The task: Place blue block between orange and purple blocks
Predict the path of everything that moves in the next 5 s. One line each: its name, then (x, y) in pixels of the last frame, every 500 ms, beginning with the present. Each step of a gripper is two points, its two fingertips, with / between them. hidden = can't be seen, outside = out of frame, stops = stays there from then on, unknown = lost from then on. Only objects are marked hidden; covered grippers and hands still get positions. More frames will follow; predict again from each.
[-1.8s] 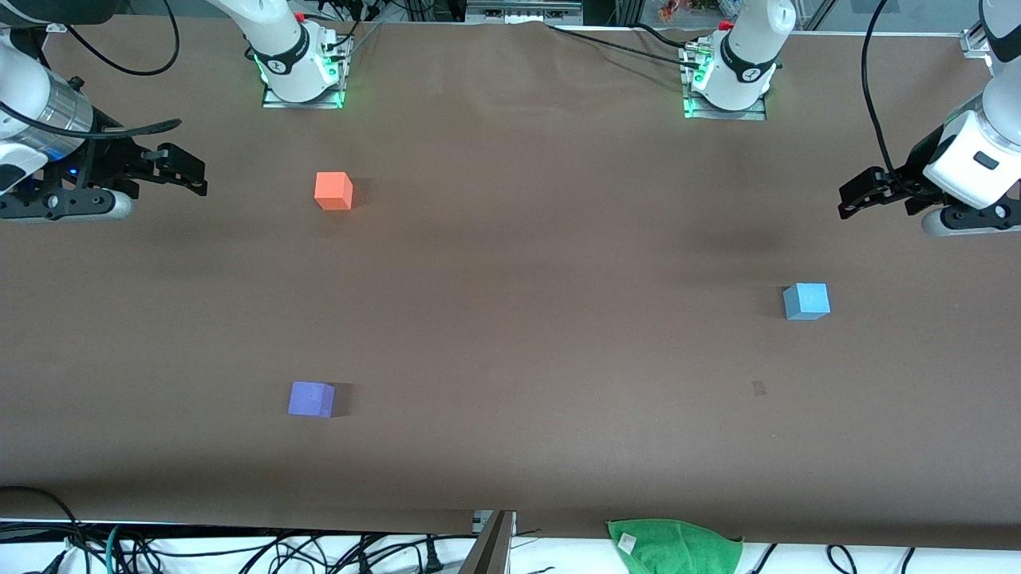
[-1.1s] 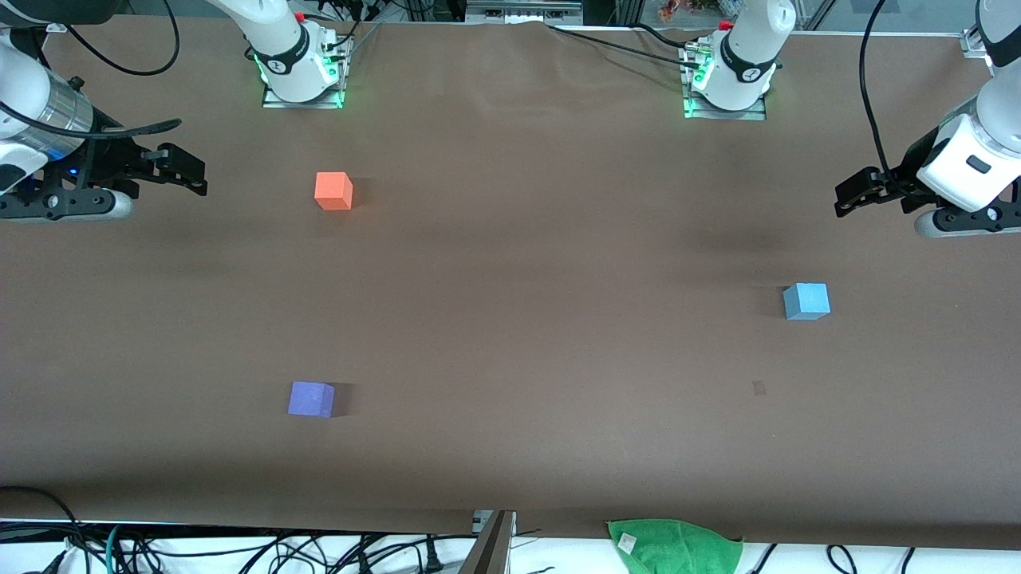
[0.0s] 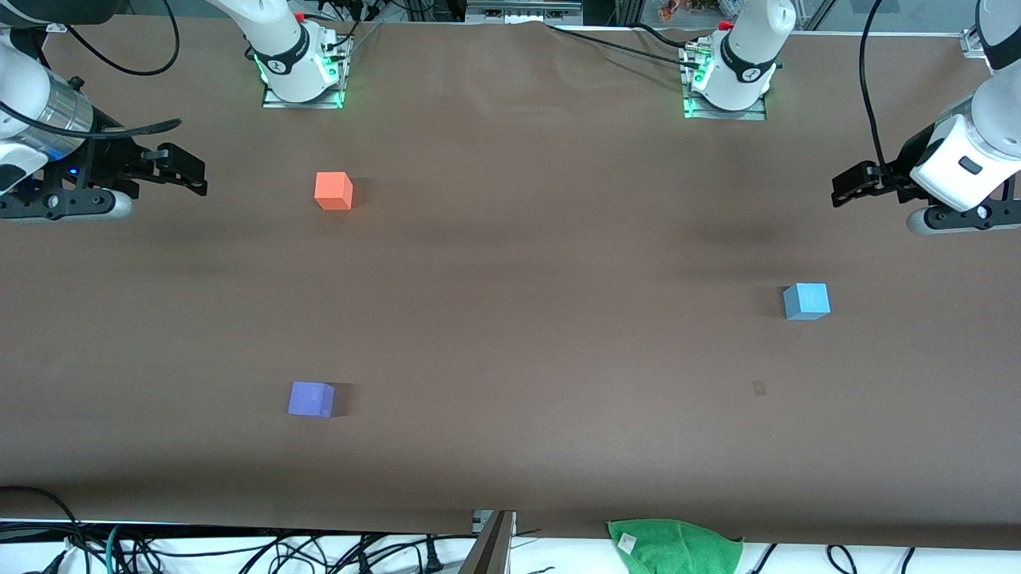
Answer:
light blue block: (806, 301) (806, 301) (806, 301) (806, 301) (806, 301) (805, 303) (793, 302) (775, 298) hidden hidden hidden
robot's left gripper: (836, 198)/(897, 194) (833, 228)/(890, 220) (816, 282)/(866, 280) (791, 296)/(835, 296) (786, 298)/(829, 298) (787, 303)/(820, 302) (791, 306)/(817, 306) (711, 290)/(739, 292) (556, 275)/(582, 275) (512, 285)/(536, 284) (505, 289)/(543, 286)
robot's right gripper: (140, 193)/(202, 190) (140, 193)/(202, 190) (140, 193)/(202, 190) (140, 193)/(202, 190) (140, 193)/(202, 190) (139, 193)/(201, 190) (140, 193)/(202, 190) (138, 193)/(200, 191) (136, 193)/(197, 191) (125, 204)/(188, 203) (136, 229)/(196, 229)

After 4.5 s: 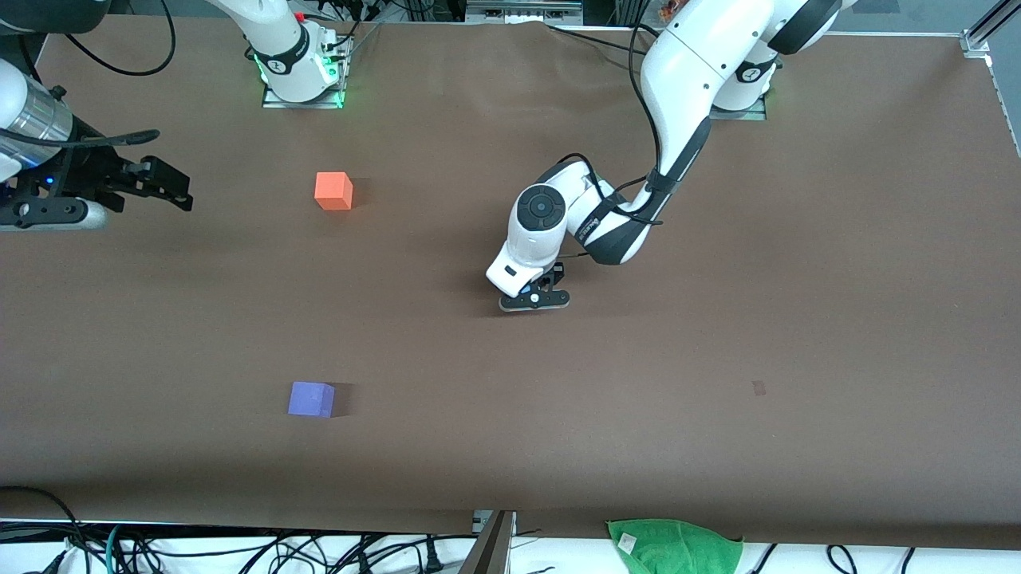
light blue block: hidden hidden hidden (522, 285) (522, 285) (511, 289) (467, 303) (424, 317) (370, 324) (301, 305) (314, 298)
robot's left gripper: (512, 286)/(536, 284) (504, 290)/(544, 286) (571, 265)/(623, 253) (750, 267)/(813, 266) (844, 256)/(912, 259) (870, 215)/(936, 216) (864, 213)/(929, 213) stops
robot's right gripper: (126, 207)/(188, 206) (135, 230)/(195, 230) (175, 250)/(231, 250) (317, 274)/(366, 270) (455, 266)/(500, 262) (494, 278)/(536, 273) (506, 281)/(546, 275) (492, 298)/(518, 295) (335, 324)/(363, 319) (289, 300)/(313, 299) (299, 297)/(322, 297)

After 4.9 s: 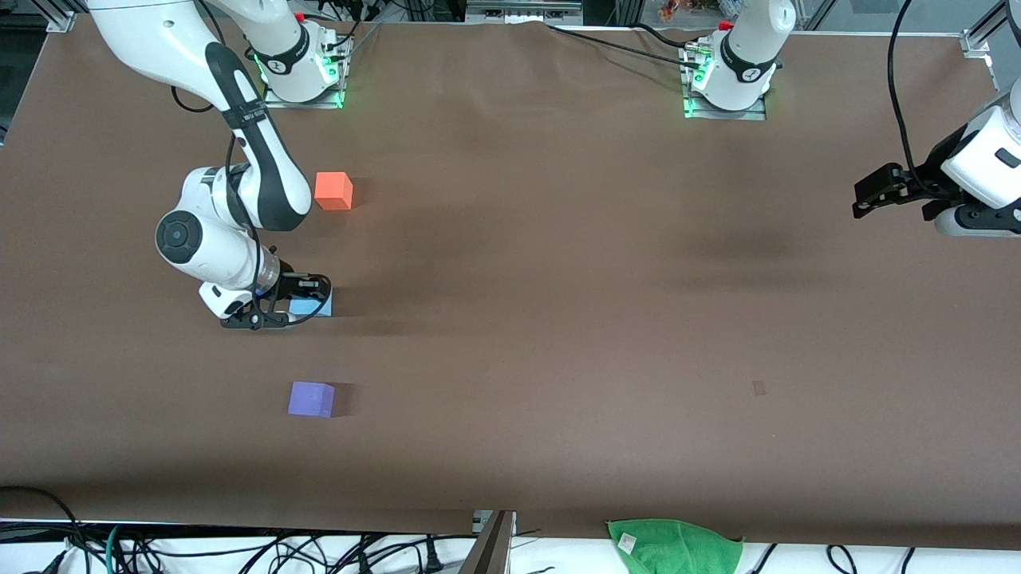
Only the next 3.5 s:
robot's left gripper: (857, 212)/(922, 213) (857, 212)/(922, 213) (858, 212)/(922, 213) (858, 212)/(922, 213) (858, 212)/(923, 213) (855, 215)/(919, 216) (850, 208)/(914, 209) (836, 204)/(900, 208)
robot's right gripper: (298, 298)/(321, 297) (315, 294)/(337, 294) (317, 293)/(339, 293) (317, 293)/(339, 293) (304, 294)/(343, 294) (276, 306)/(318, 307) (214, 251)/(265, 247) (130, 195)/(192, 191)

